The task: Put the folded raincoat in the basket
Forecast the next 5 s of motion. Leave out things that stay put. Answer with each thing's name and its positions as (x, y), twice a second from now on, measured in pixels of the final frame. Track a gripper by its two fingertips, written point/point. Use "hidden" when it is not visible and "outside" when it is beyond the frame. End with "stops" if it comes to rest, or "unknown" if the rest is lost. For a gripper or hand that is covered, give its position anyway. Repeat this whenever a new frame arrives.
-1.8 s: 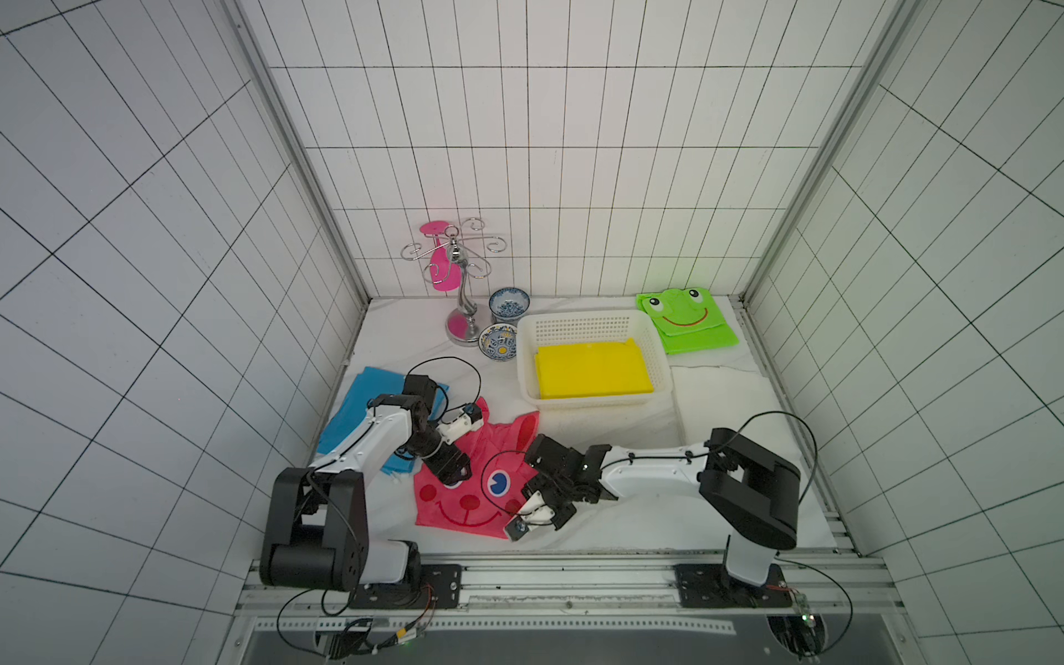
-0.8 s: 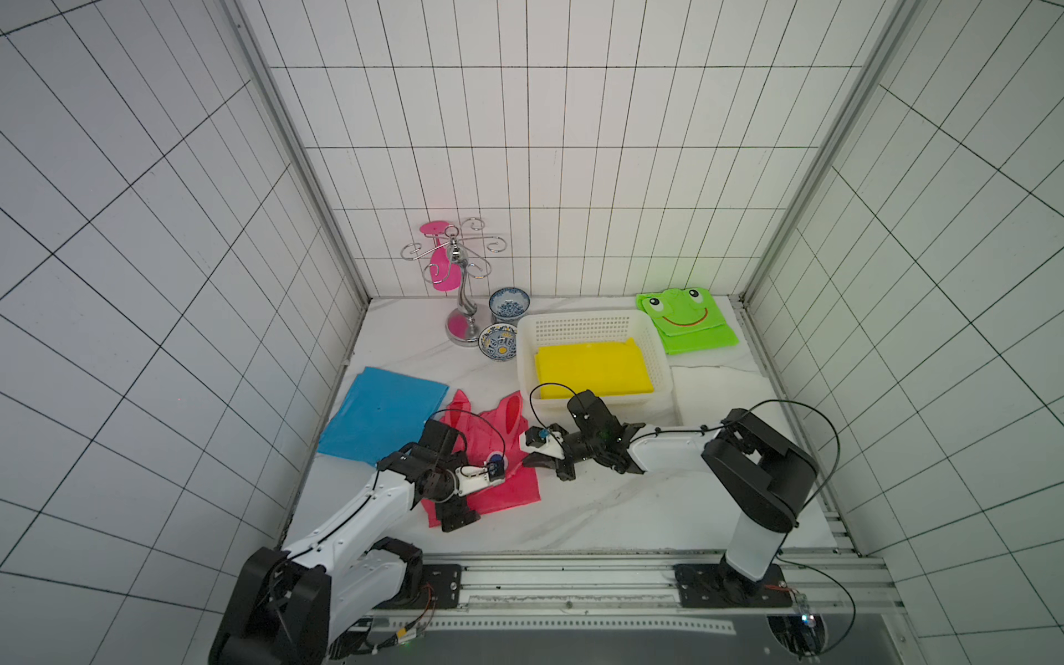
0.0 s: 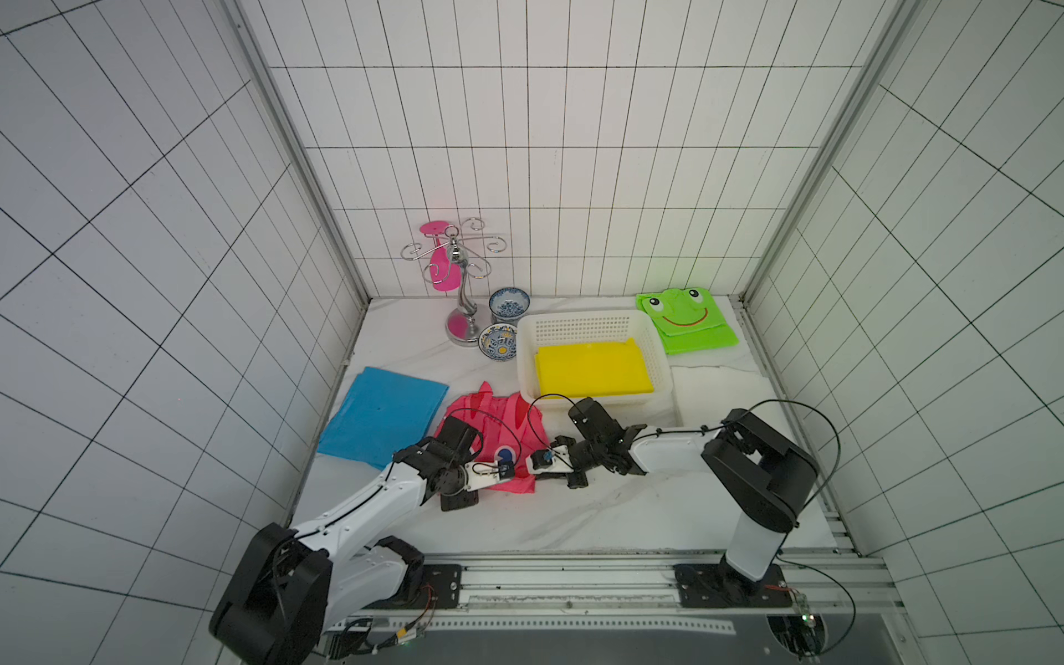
pink rabbit raincoat: (492, 441) (494, 447) (494, 451) (499, 441) (495, 433) (518, 399) (555, 352) (589, 298) (598, 303) (591, 314) (590, 328)
robot's left gripper: (472, 486)/(472, 487) (469, 484)/(469, 485) (475, 484)/(475, 485) (457, 446)/(466, 484) (443, 458)/(453, 481) (441, 435)/(442, 436) (495, 355)/(495, 356) (535, 281)/(536, 282) (541, 295)/(542, 296) (537, 333)/(537, 334) (540, 358)/(540, 359)
robot's right gripper: (536, 479)/(535, 473) (537, 501)/(532, 470) (530, 470)/(530, 456) (530, 431)/(530, 430) (522, 406)/(522, 405) (542, 410)/(542, 409) (599, 339)/(599, 338) (632, 279)/(632, 278) (629, 287)/(630, 286) (621, 324)/(621, 322) (620, 352)/(620, 350)

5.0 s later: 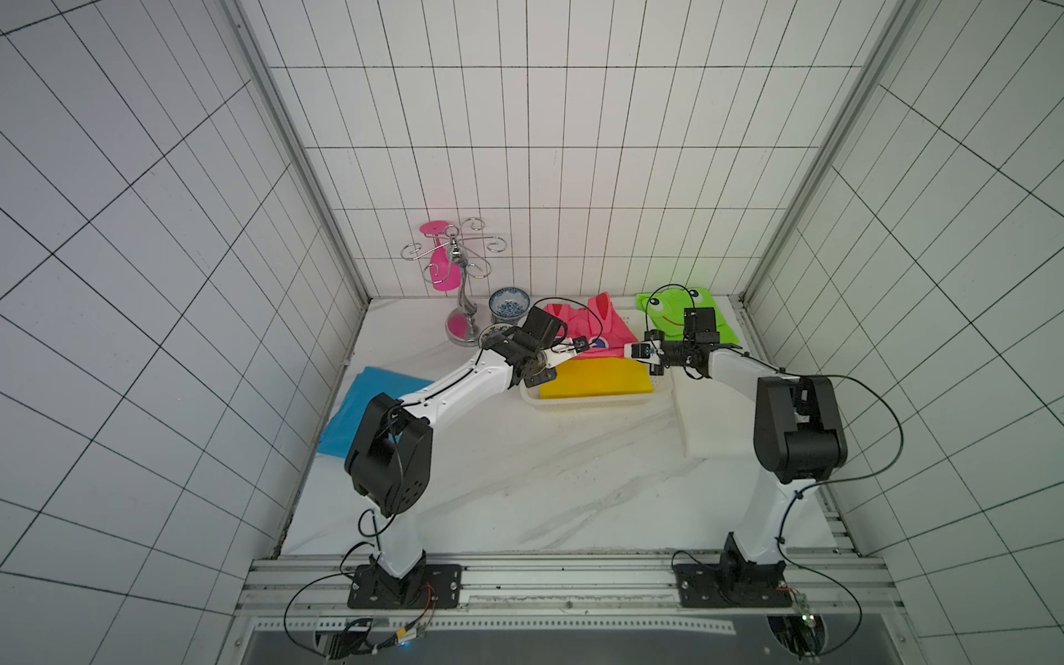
pink rabbit raincoat: (590, 328) (596, 355) (598, 364) (598, 364) (598, 364) (591, 365) (583, 367) stops
robot's left gripper: (540, 358)/(540, 359) (541, 375)/(545, 388) (527, 356)/(540, 380) (516, 351)/(541, 365) (515, 360)/(540, 365) (519, 362)/(537, 365) (509, 364)/(521, 366) (508, 373)/(520, 375) (504, 371)/(514, 372) (500, 373)/(511, 375) (467, 368)/(487, 374)
robot's right gripper: (620, 352)/(620, 350) (631, 368)/(631, 363) (654, 372)/(651, 350) (651, 355)/(662, 338) (647, 374)/(662, 376) (599, 387)/(605, 386) (600, 406)/(604, 404) (577, 398)/(584, 396) (547, 405)/(550, 404) (540, 405)/(544, 402) (552, 373)/(564, 362)

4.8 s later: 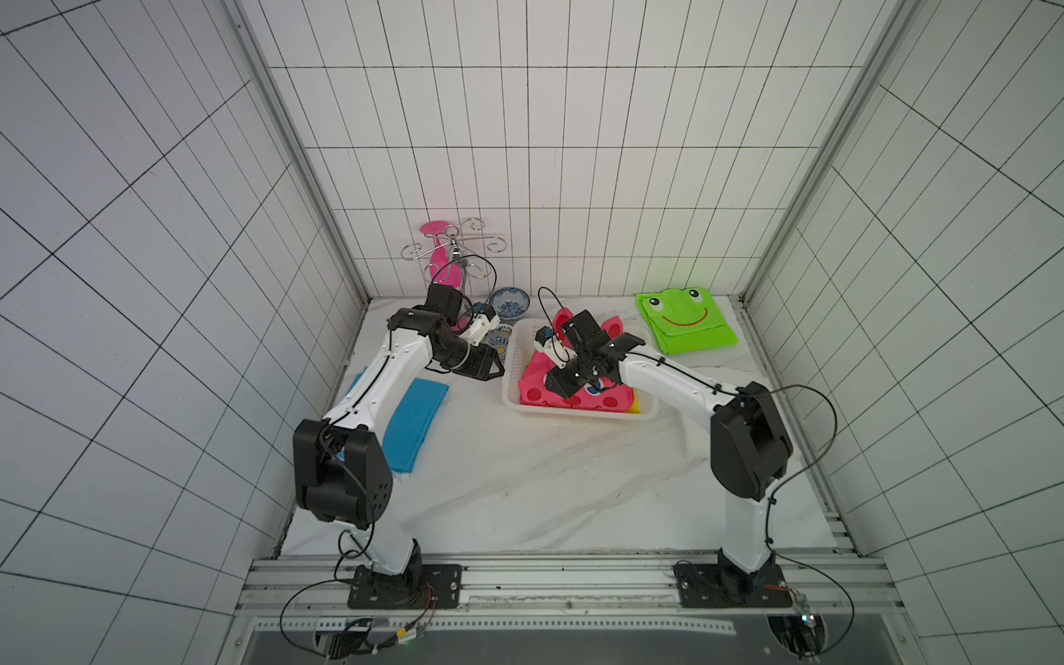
blue folded raincoat: (382, 419) (382, 419) (383, 419) (391, 429) (408, 450) (416, 455) (417, 453) (416, 453) (418, 453) (424, 447) (427, 443)
robot's left gripper: (486, 369)/(502, 373) (419, 402)/(446, 404) (357, 439)/(390, 435) (374, 461)/(401, 460) (406, 494)/(428, 497) (399, 479)/(422, 485) (410, 476)/(432, 501) (420, 468)/(437, 501) (429, 456)/(442, 492) (447, 443)/(456, 483) (451, 427)/(459, 469)
robot's right gripper: (546, 388)/(554, 381) (526, 417)/(534, 399) (474, 479)/(475, 458) (464, 469)/(466, 448) (474, 496)/(470, 465) (468, 483)/(466, 476) (471, 477)/(471, 476) (464, 469)/(465, 468) (466, 472)/(466, 471) (475, 453)/(476, 452) (469, 437)/(469, 437)

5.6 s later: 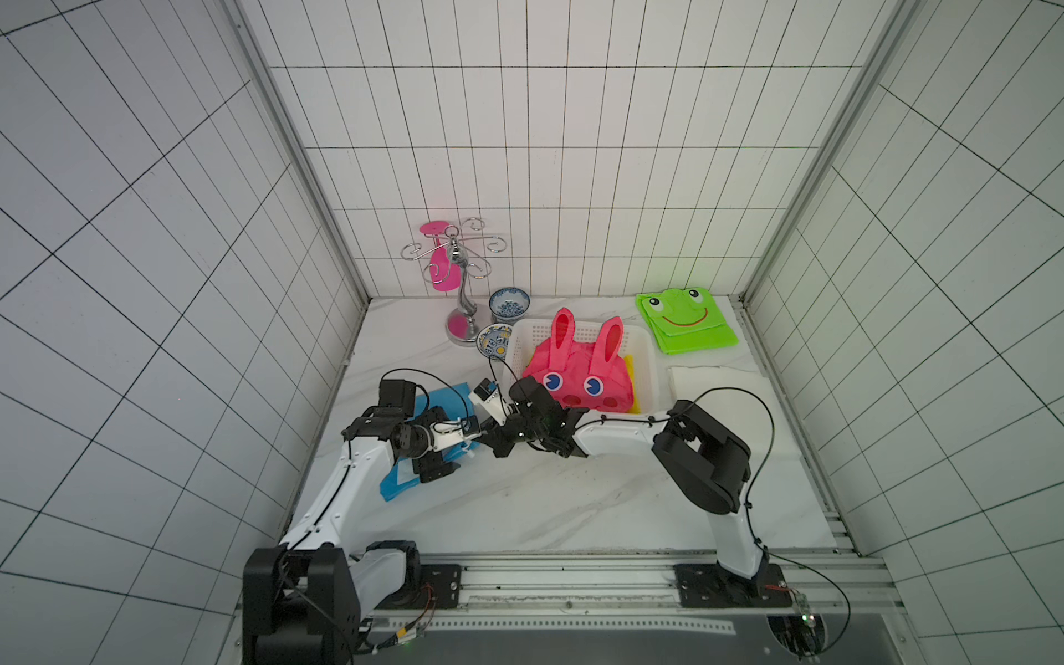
blue folded raincoat: (429, 439) (433, 432) (437, 440) (440, 452) (457, 454) (476, 440) (484, 429) (484, 427) (509, 424) (549, 407) (579, 388)
robot's left gripper: (450, 426)/(457, 466) (442, 437)/(446, 450) (448, 440)/(448, 443) (457, 443)/(458, 446) (457, 437)/(461, 458) (448, 438)/(453, 463) (462, 411)/(470, 456) (446, 423)/(448, 436) (466, 419)/(466, 420) (532, 364)/(532, 365) (555, 343)/(555, 344)
robot's right gripper: (471, 434)/(472, 433) (477, 422)/(477, 421) (485, 442)/(492, 417) (493, 450)/(497, 416) (499, 421)/(499, 420) (510, 406)/(511, 405) (507, 396)/(508, 395) (510, 407)/(511, 406) (539, 414)/(539, 413) (602, 384)/(603, 383) (619, 372)/(620, 372)

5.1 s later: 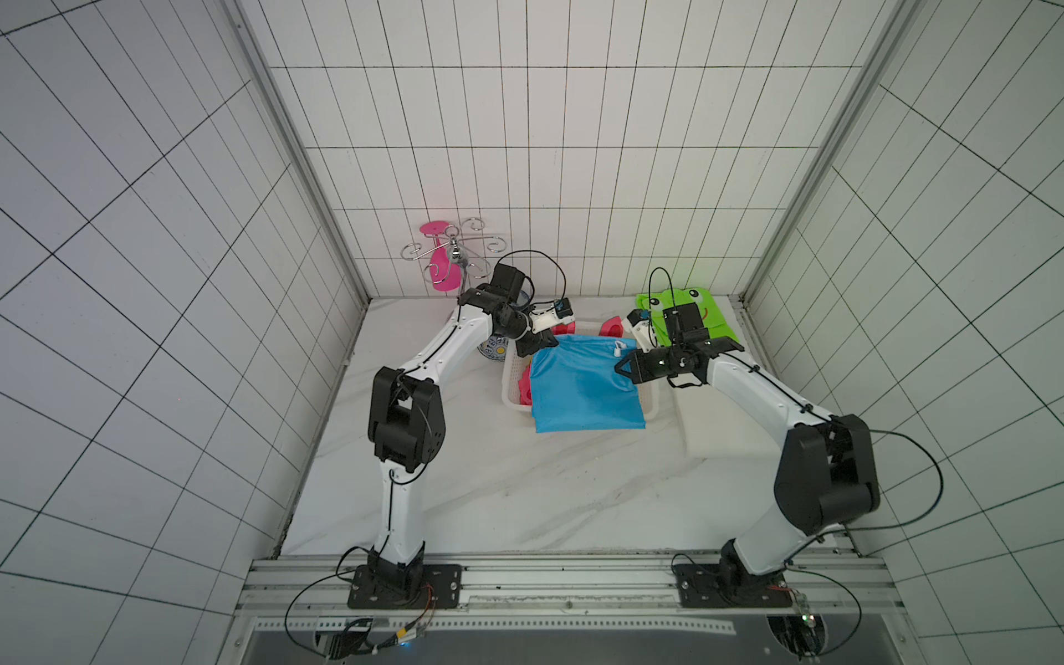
pink rabbit raincoat: (577, 371) (577, 371) (577, 371) (578, 372) (578, 372) (578, 372) (578, 372) (575, 379) (564, 386) stops
blue folded raincoat: (587, 382) (585, 371) (576, 369) (572, 374) (575, 372) (575, 371) (575, 371) (571, 379) (561, 389) stops
white plastic basket: (580, 369) (580, 369) (581, 370) (582, 371) (583, 371) (583, 371) (583, 371) (580, 377) (569, 384) stops
yellow folded raincoat: hidden hidden (582, 383) (584, 384) (585, 384) (585, 384) (585, 384) (581, 389) (571, 396) stops
robot's left gripper: (555, 342)/(555, 343) (537, 325)/(542, 336) (536, 340)/(543, 353) (541, 363)/(547, 373) (529, 369)/(540, 376) (510, 348)/(531, 359) (485, 358)/(507, 363) (476, 365)/(499, 375) (472, 370)/(495, 382) (516, 369)/(536, 385) (523, 378)/(542, 395)
robot's right gripper: (618, 368)/(619, 368) (619, 365)/(620, 365) (603, 365)/(603, 365) (606, 374)/(612, 374) (631, 358)/(645, 357) (660, 380)/(704, 384) (651, 398)/(671, 399) (650, 398)/(660, 397) (628, 397)/(644, 395) (671, 382)/(700, 387) (677, 418)/(707, 423)

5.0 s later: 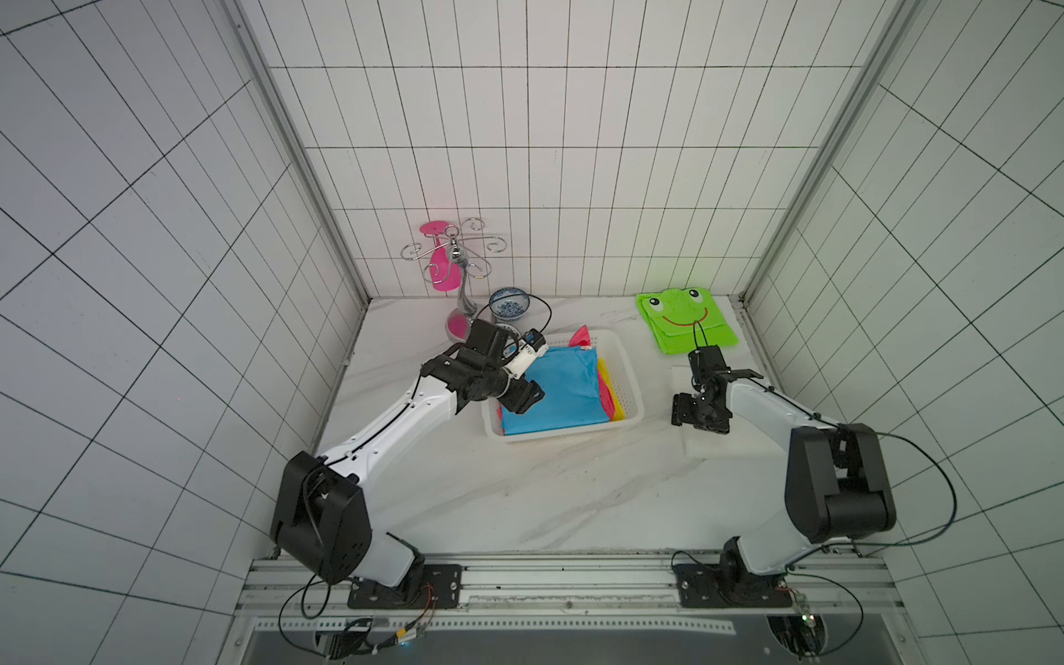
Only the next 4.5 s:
white folded raincoat: (731, 412) (730, 412) (720, 419) (713, 424) (713, 424) (713, 424) (714, 423) (718, 421) (723, 418) (730, 416)
robot's left gripper: (523, 378)/(542, 395) (532, 398)/(548, 421) (545, 410)/(555, 437) (555, 399)/(567, 425) (556, 397)/(569, 423) (609, 379)/(620, 409) (608, 392)/(617, 420) (610, 395)/(619, 422) (615, 392)/(624, 419) (636, 383)/(645, 411)
robot's right gripper: (677, 420)/(708, 426) (675, 410)/(696, 412) (671, 432)/(680, 433) (681, 420)/(704, 429) (712, 398)/(741, 409) (723, 391)/(749, 401) (727, 394)/(736, 396) (746, 386)/(747, 386) (764, 391)/(764, 391) (773, 390)/(778, 392)

